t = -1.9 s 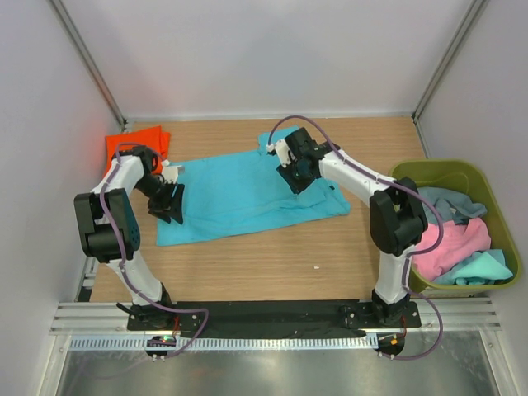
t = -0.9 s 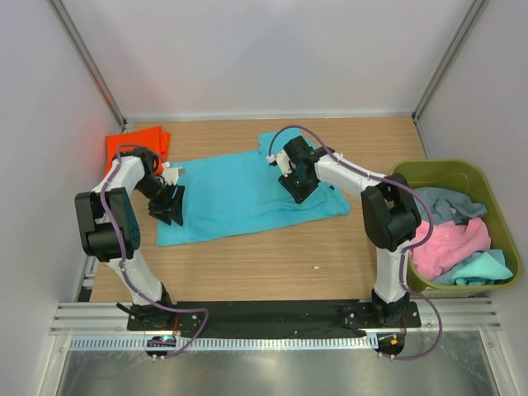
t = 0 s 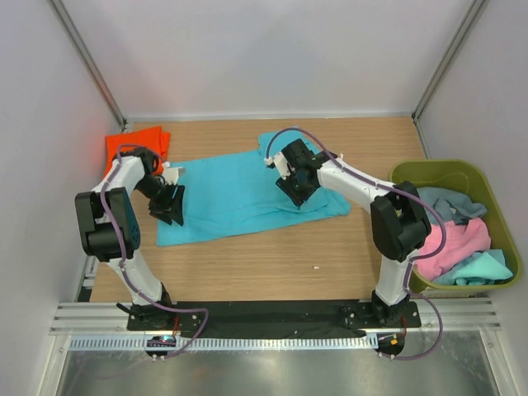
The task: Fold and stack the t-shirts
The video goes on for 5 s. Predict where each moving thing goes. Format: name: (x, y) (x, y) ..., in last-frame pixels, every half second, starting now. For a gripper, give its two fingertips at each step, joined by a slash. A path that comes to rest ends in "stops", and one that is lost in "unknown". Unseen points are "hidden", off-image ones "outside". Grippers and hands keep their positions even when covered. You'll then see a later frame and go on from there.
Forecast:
robot's right gripper: (296, 204)/(303, 197) (300, 198)/(306, 192) (291, 200)/(298, 194) (291, 205)/(296, 200) (290, 190)/(290, 190) (277, 178)/(283, 171) (304, 170)/(311, 165) (313, 184)/(320, 181) (318, 183)/(325, 180) (316, 183)/(321, 182) (317, 180)/(317, 180)

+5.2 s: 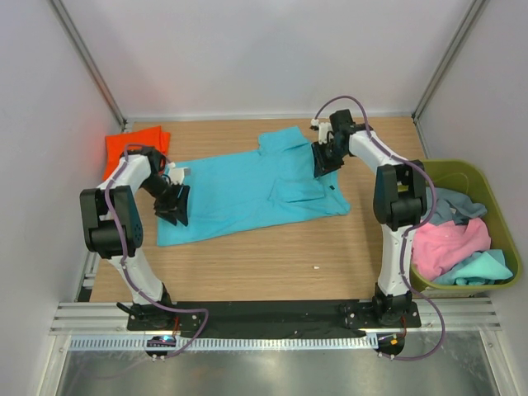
robot's left gripper: (178, 224)/(187, 224) (178, 225)/(187, 224) (178, 225)/(188, 225) (179, 225)/(189, 225) (179, 225)/(189, 225) (178, 214)/(187, 214) (177, 216)/(187, 216) (177, 217)/(187, 218) (178, 228)/(188, 228) (179, 231)/(188, 231) (179, 236)/(188, 236)
robot's right gripper: (315, 176)/(321, 175) (320, 186)/(323, 186) (319, 176)/(319, 176) (315, 164)/(315, 164) (304, 159)/(304, 159) (297, 156)/(304, 153) (270, 184)/(275, 180) (275, 184)/(281, 180) (275, 180)/(278, 177) (277, 176)/(277, 176) (274, 173)/(274, 173)

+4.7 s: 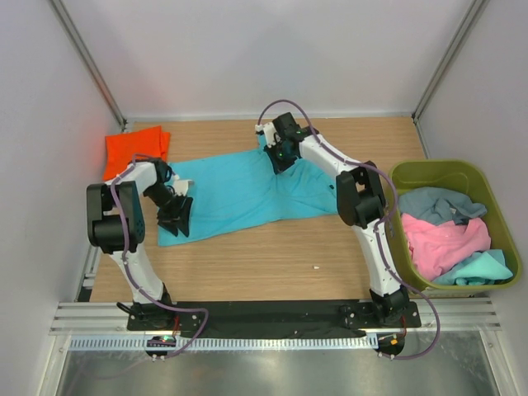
robot's left gripper: (179, 235)/(188, 235) (179, 236)/(188, 236) (173, 238)/(182, 238) (163, 232)/(173, 232) (164, 227)/(174, 227) (165, 218)/(175, 218) (167, 213)/(177, 212) (172, 202)/(182, 201) (169, 216)/(180, 217) (172, 226)/(182, 226) (171, 227)/(181, 227)
robot's right gripper: (276, 172)/(276, 172) (273, 172)/(273, 172) (269, 168)/(269, 168) (267, 169)/(274, 163) (302, 158)/(310, 155) (309, 161)/(318, 158) (326, 167)/(336, 164) (332, 167)/(342, 164) (327, 188)/(338, 186) (324, 214)/(336, 213) (329, 222)/(339, 221)

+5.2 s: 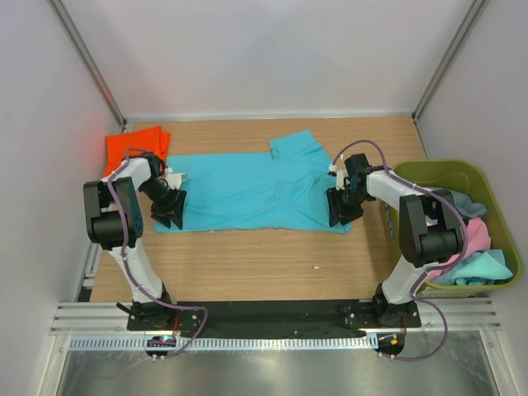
turquoise t-shirt: (257, 189) (256, 190) (256, 192) (255, 193) (254, 197) stops
robot's left gripper: (171, 227)/(181, 227) (170, 227)/(180, 228) (169, 228)/(179, 228) (168, 228)/(178, 229) (167, 235)/(177, 236) (166, 232)/(177, 234) (158, 165)/(178, 167) (168, 153)/(187, 156) (169, 158)/(187, 161) (170, 161)/(188, 164) (168, 163)/(186, 166)
robot's right gripper: (331, 225)/(341, 224) (338, 227)/(343, 226) (346, 230)/(346, 230) (349, 231)/(349, 231) (350, 232)/(350, 232) (345, 231)/(358, 228) (333, 159)/(344, 155) (317, 139)/(328, 136) (309, 145)/(320, 143) (301, 142)/(311, 140) (308, 141)/(308, 141)

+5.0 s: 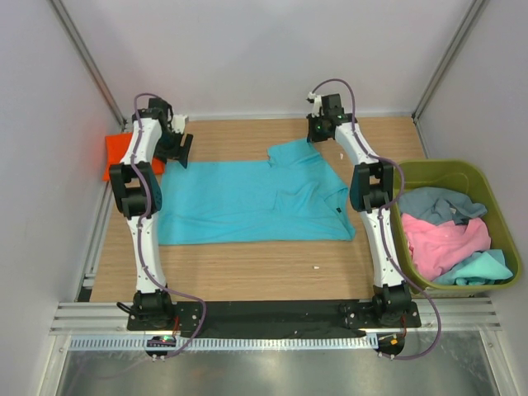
robot's left gripper: (168, 163)/(186, 166) (165, 162)/(184, 165) (166, 158)/(183, 161) (169, 159)/(186, 162) (172, 158)/(183, 160) (168, 158)/(180, 160) stops
robot's right gripper: (308, 141)/(308, 141) (317, 140)/(317, 140) (321, 140)/(321, 140) (322, 140)/(322, 140) stops

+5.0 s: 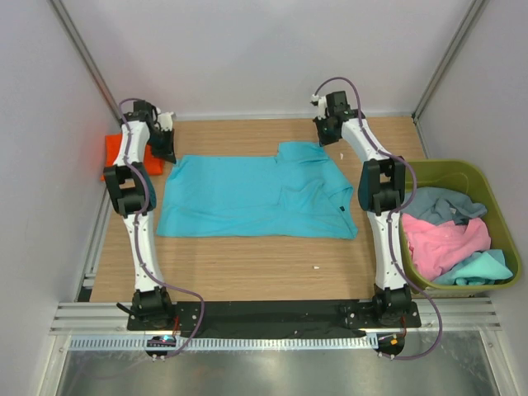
turquoise t-shirt: (259, 195) (259, 195) (258, 194) (257, 194) (257, 195) (257, 200) (257, 207) (259, 211) stops
robot's left gripper: (176, 162)/(176, 162) (175, 158)/(175, 158) (171, 153)/(171, 153) (168, 155)/(168, 155) (164, 156)/(164, 156) (161, 163)/(161, 163) (163, 179)/(163, 179) (162, 192)/(162, 192) (162, 200)/(162, 200) (159, 203)/(165, 202) (172, 185)/(178, 184)
robot's right gripper: (320, 145)/(320, 145) (321, 141)/(321, 141) (322, 142)/(322, 142) (327, 139)/(327, 139) (333, 144)/(333, 144) (339, 159)/(339, 159) (343, 180)/(343, 180) (342, 196)/(342, 196) (341, 212)/(341, 212) (335, 217)/(348, 213) (324, 191)/(335, 188)

